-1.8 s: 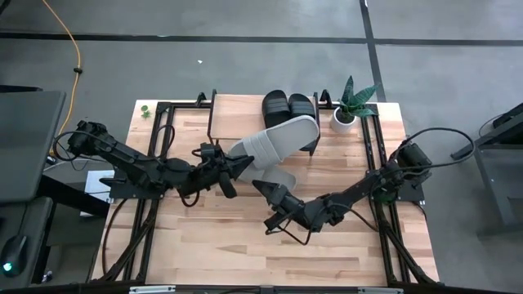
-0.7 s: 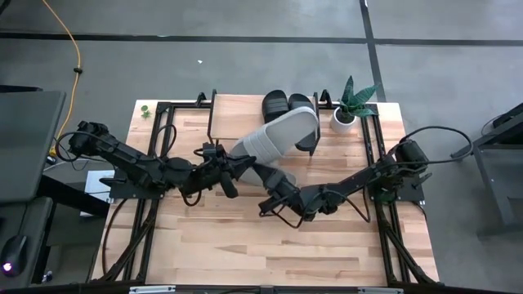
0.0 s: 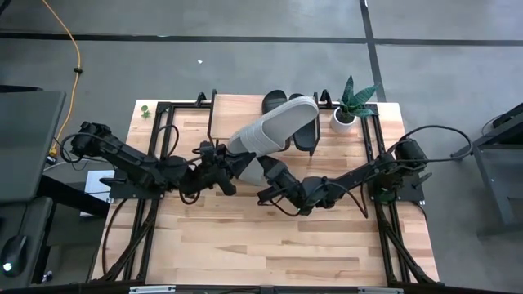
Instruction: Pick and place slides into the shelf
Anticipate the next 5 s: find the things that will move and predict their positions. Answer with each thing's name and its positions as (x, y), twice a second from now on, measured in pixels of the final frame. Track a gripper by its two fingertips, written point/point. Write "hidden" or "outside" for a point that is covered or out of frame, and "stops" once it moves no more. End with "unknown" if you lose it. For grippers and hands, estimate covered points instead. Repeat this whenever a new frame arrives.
light grey slide sandal: (273, 128) (273, 130) (272, 128) (274, 130) (276, 134) (276, 131) (268, 112) (268, 110) (270, 111) stops
robot's left gripper: (255, 156)/(255, 156) (254, 155)/(254, 155) (252, 152)/(252, 153) (253, 154)/(253, 154) (253, 151)/(253, 151) (253, 147)/(253, 147) (250, 138)/(250, 138) (253, 142)/(253, 142) (254, 143)/(254, 143) (255, 145)/(255, 146) (257, 146)/(258, 156)
robot's right gripper: (256, 153)/(255, 151) (255, 155)/(253, 153) (256, 152)/(252, 152) (252, 154)/(249, 157) (254, 153)/(252, 153) (255, 152)/(254, 152) (260, 140)/(258, 139) stops

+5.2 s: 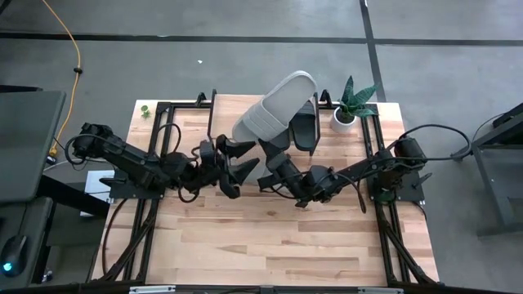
light grey slide sandal: (275, 109) (270, 114) (266, 122) (259, 128) (252, 130) (247, 124) (246, 116) (246, 114) (248, 115) stops
robot's left gripper: (256, 143)/(259, 158) (260, 164)/(260, 187) (250, 207)/(243, 231) (237, 235)/(227, 256) stops
robot's right gripper: (260, 139)/(260, 139) (258, 144)/(258, 144) (263, 151)/(263, 151) (259, 154)/(259, 154) (257, 151)/(257, 151) (254, 144)/(254, 144) (254, 131)/(254, 131) (252, 128)/(252, 128) (256, 127)/(256, 127) stops

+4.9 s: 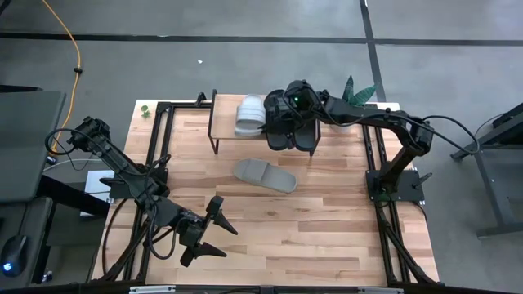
robot's left gripper: (237, 236)/(226, 256) (237, 236)/(226, 256) (237, 236)/(226, 257) (237, 236)/(226, 257) (237, 236)/(226, 257) (237, 236)/(226, 257) (240, 220)/(234, 241) (237, 199)/(236, 219) (227, 187)/(228, 207) stops
robot's right gripper: (259, 131)/(259, 130) (258, 128)/(258, 128) (257, 130)/(257, 130) (261, 137)/(258, 129) (261, 134)/(259, 125) (254, 131)/(252, 123) (251, 134)/(251, 134) (250, 153)/(250, 153) (257, 174)/(257, 174) (256, 172)/(256, 172) (265, 180)/(265, 179)

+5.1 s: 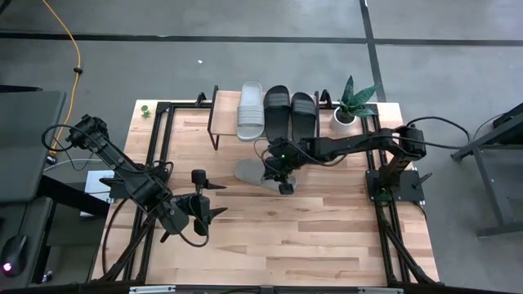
light grey slide sandal: (265, 175) (265, 175) (265, 175) (265, 175) (264, 175) (263, 175) (263, 175) (263, 175) (263, 178) (262, 183) (265, 190)
robot's right gripper: (265, 180)/(264, 178) (264, 187)/(262, 181) (269, 177)/(267, 172) (267, 171)/(266, 166) (267, 176)/(266, 170) (265, 177)/(263, 172) (261, 178)/(259, 173) (258, 176)/(257, 172) (258, 175)/(258, 175) (257, 177)/(257, 177) (263, 184)/(263, 184)

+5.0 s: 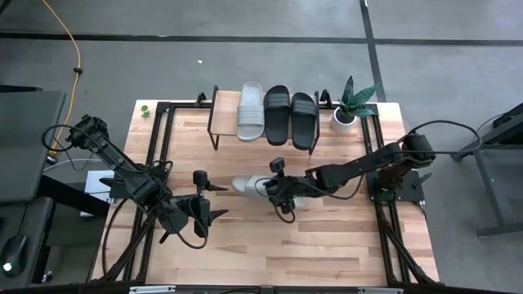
light grey slide sandal: (266, 190) (269, 198) (270, 207) (268, 210) (266, 212) (264, 214) (263, 214) (263, 215) (262, 212) (260, 205) (258, 195)
robot's left gripper: (228, 190)/(228, 210) (228, 191)/(228, 211) (231, 198)/(229, 216) (236, 202)/(232, 220) (236, 203)/(233, 221) (237, 204)/(234, 223) (238, 209)/(235, 224) (236, 216)/(236, 218) (236, 216)/(236, 217) (236, 213)/(236, 215) (234, 203)/(234, 205)
robot's right gripper: (263, 185)/(263, 185) (268, 192)/(268, 192) (271, 203)/(271, 203) (268, 203)/(268, 203) (265, 207)/(265, 207) (264, 207)/(264, 207) (264, 207)/(264, 207) (264, 209)/(264, 209) (265, 209)/(264, 209) (266, 204)/(263, 193) (270, 188)/(269, 176)

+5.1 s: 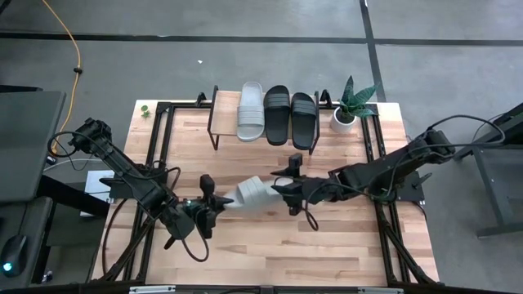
light grey slide sandal: (257, 194) (255, 179) (248, 162) (238, 141) (233, 126) (228, 116) (223, 111) (221, 107) (223, 107) stops
robot's left gripper: (233, 202)/(233, 203) (231, 191)/(231, 192) (226, 177)/(227, 178) (218, 164)/(219, 165) (218, 148)/(218, 148) (217, 140)/(218, 141) (215, 133)/(216, 134) (216, 131)/(216, 132) (218, 132)/(219, 133) (223, 131)/(223, 132) (223, 129)/(224, 129)
robot's right gripper: (271, 186)/(270, 175) (283, 176)/(284, 164) (283, 177)/(284, 164) (283, 179)/(284, 166) (282, 180)/(283, 168) (282, 182)/(283, 169) stops

